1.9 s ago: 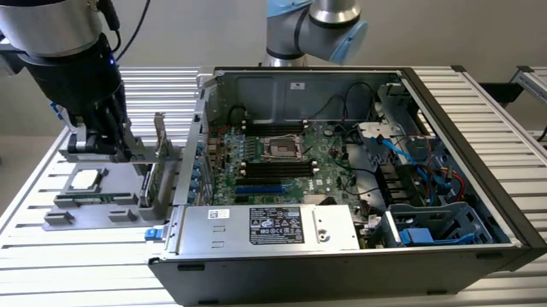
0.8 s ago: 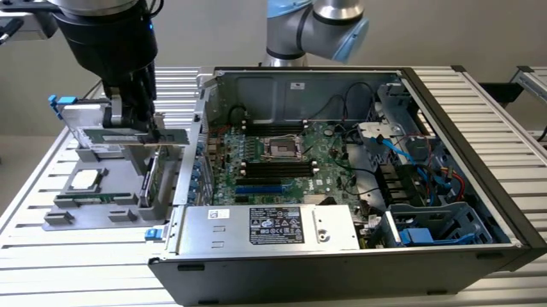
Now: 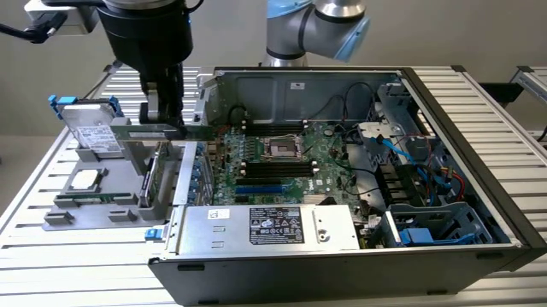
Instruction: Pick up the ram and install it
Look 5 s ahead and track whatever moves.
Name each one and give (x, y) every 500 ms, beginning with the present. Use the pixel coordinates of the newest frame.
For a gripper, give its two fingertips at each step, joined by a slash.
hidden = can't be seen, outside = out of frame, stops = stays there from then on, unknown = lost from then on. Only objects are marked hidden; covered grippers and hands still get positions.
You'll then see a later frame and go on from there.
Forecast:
green RAM stick: (162, 133) (180, 133) (197, 133) (213, 135) (231, 138) (249, 142) (265, 143) (277, 140) (283, 137) (285, 135) (288, 132)
gripper: (177, 134)/(177, 136) (194, 134)/(194, 136) (211, 135)/(211, 137) (228, 136)/(228, 138) (245, 140)/(245, 142) (261, 144)/(261, 146) (276, 145)/(277, 147) (288, 142)/(288, 144) (298, 138)/(298, 140) (300, 132)/(300, 134) (298, 130)/(299, 132)

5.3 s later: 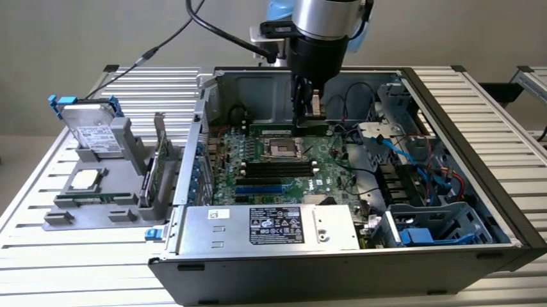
green RAM stick: (289, 130) (288, 130) (287, 129) (286, 128) (286, 128) (286, 128) (285, 129) (283, 131) (282, 133) (281, 136) (280, 139)
gripper: (298, 132)/(298, 133) (297, 131)/(298, 132) (296, 128)/(296, 129) (296, 128)/(296, 129) (296, 128)/(296, 129) (296, 128)/(296, 129) (295, 130)/(295, 131) (293, 133)/(293, 134) (290, 133)/(291, 134) (289, 134)/(289, 136) (287, 138)/(287, 140)

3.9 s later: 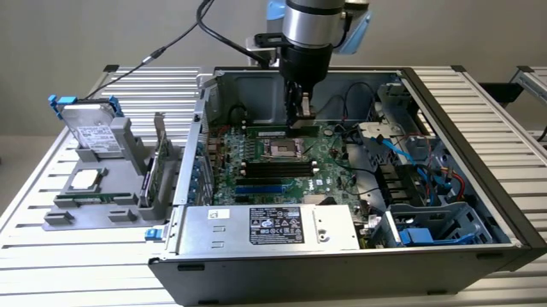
green RAM stick: (282, 132) (281, 135) (280, 138) (279, 141) (279, 145) (279, 149) (279, 156) (279, 158) stops
gripper: (291, 133)/(291, 134) (289, 134)/(289, 135) (287, 137)/(287, 139) (286, 141)/(287, 143) (286, 145)/(286, 146) (286, 150)/(286, 151) (286, 157)/(287, 158) (286, 158)/(287, 160) stops

